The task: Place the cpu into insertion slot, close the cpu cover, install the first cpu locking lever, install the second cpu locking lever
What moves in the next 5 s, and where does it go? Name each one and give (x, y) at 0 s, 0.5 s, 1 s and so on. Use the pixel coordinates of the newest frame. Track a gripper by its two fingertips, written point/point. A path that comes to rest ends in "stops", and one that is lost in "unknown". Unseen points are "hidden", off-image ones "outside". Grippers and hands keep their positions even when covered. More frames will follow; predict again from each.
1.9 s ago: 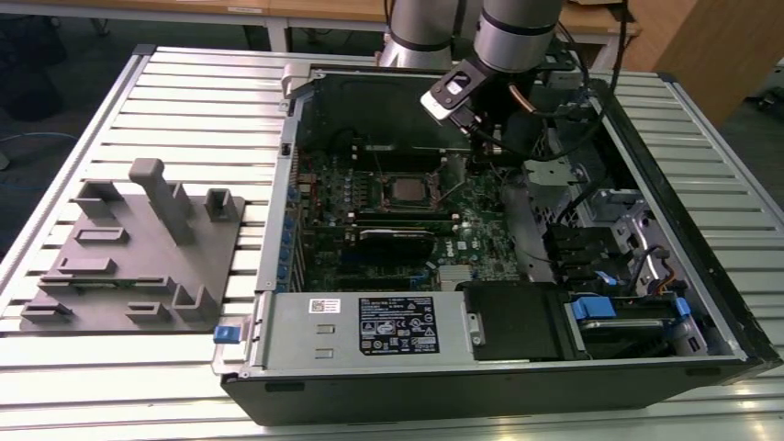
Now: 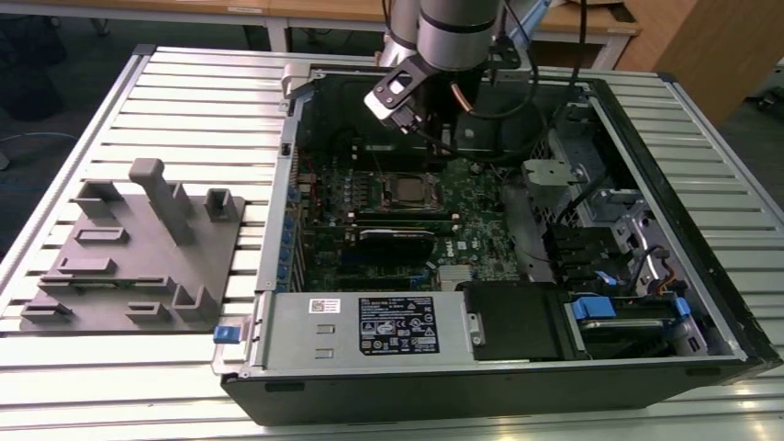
gripper: (433, 171)/(433, 171) (427, 171)/(427, 171) (422, 171)/(422, 171) (417, 171)/(417, 171) stops

